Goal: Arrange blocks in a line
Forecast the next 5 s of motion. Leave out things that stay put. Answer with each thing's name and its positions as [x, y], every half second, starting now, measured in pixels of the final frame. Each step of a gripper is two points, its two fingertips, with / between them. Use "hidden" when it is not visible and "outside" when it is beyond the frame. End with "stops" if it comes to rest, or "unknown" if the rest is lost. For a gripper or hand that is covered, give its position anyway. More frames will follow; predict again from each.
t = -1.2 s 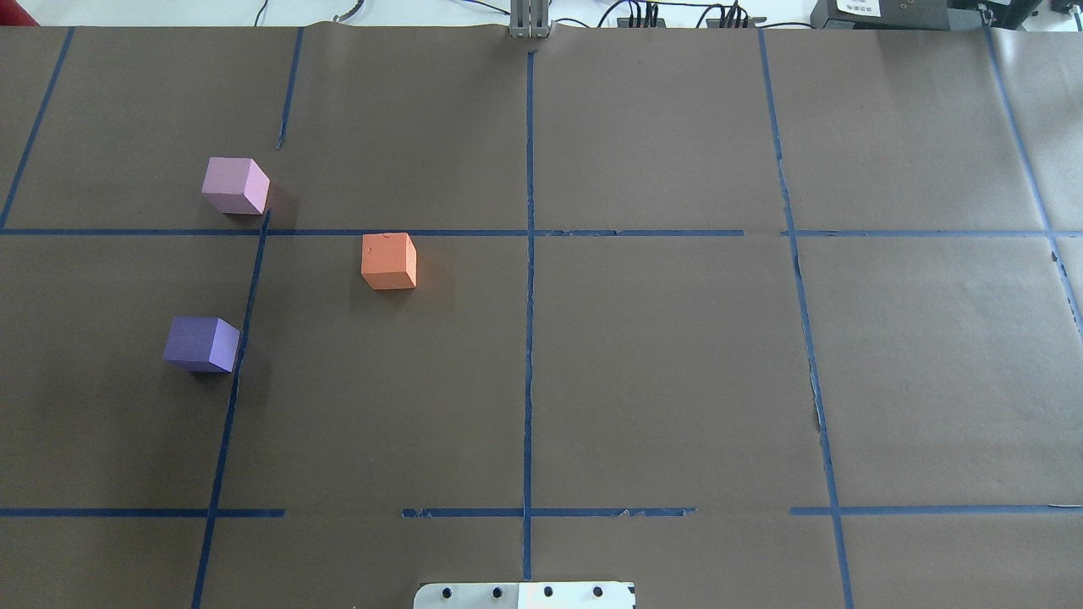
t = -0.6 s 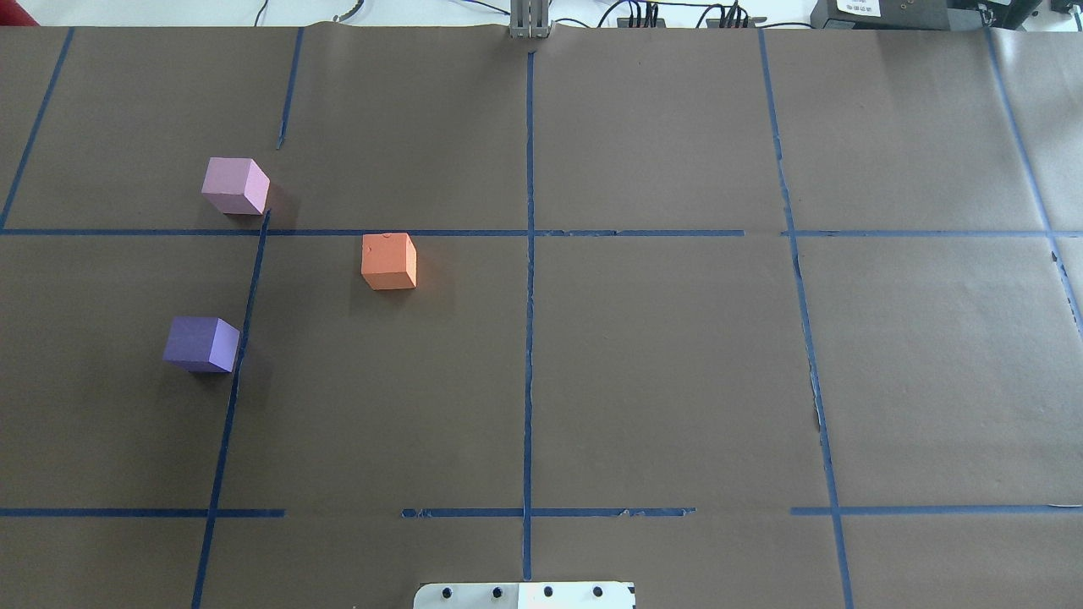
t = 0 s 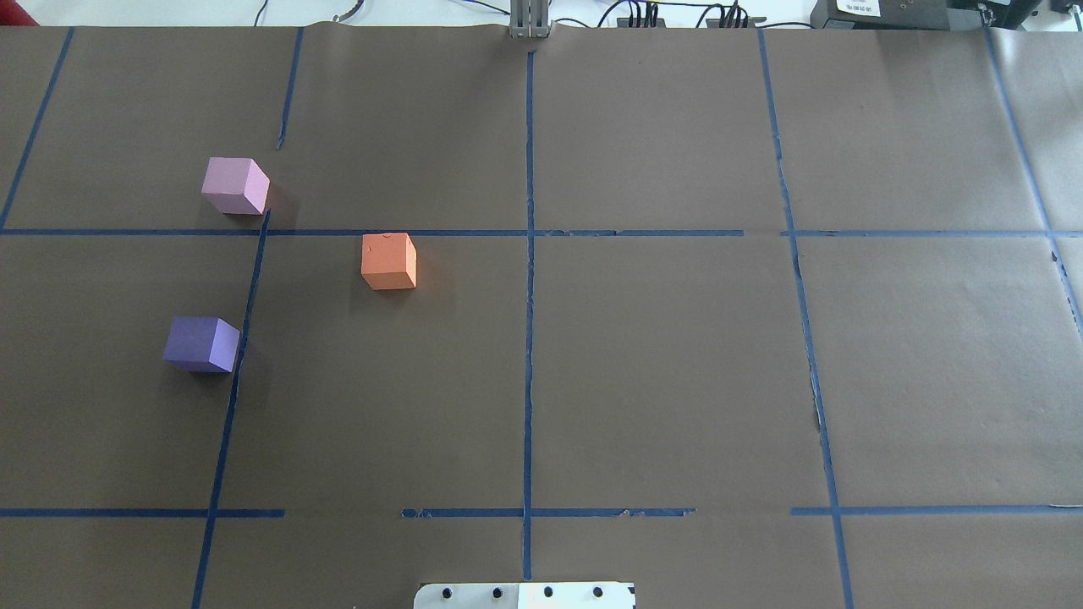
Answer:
orange block: [389, 261] [389, 261] [389, 261] [389, 261] [389, 261] [389, 261] [377, 252] [361, 240] [294, 238] [227, 236] [208, 236]
robot's left gripper: outside [99, 165]/[167, 158] [263, 201]/[327, 191] [335, 239]/[397, 232] [348, 253]/[408, 246] [357, 257]/[417, 250] [364, 271]/[415, 266] [351, 251]/[389, 246] [275, 247]/[313, 246] [207, 240]/[246, 244] [182, 241]/[221, 245]

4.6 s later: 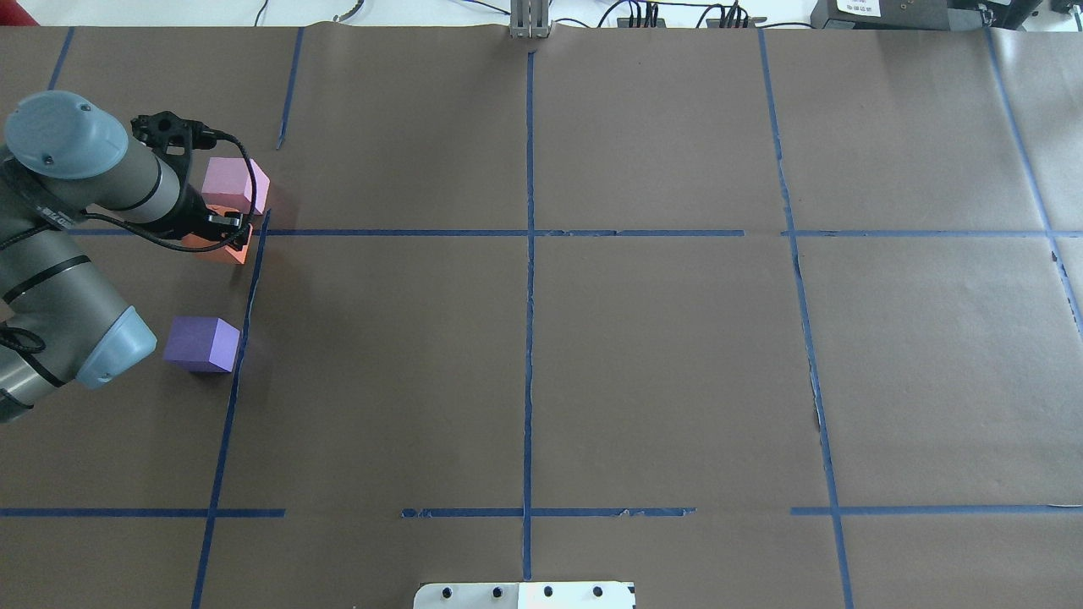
robot's left gripper: [198, 240]/[237, 244] [182, 241]/[221, 246] [189, 251]/[229, 255] [173, 250]/[235, 257] [125, 194]/[193, 197] outside/[45, 154] outside outside outside outside outside

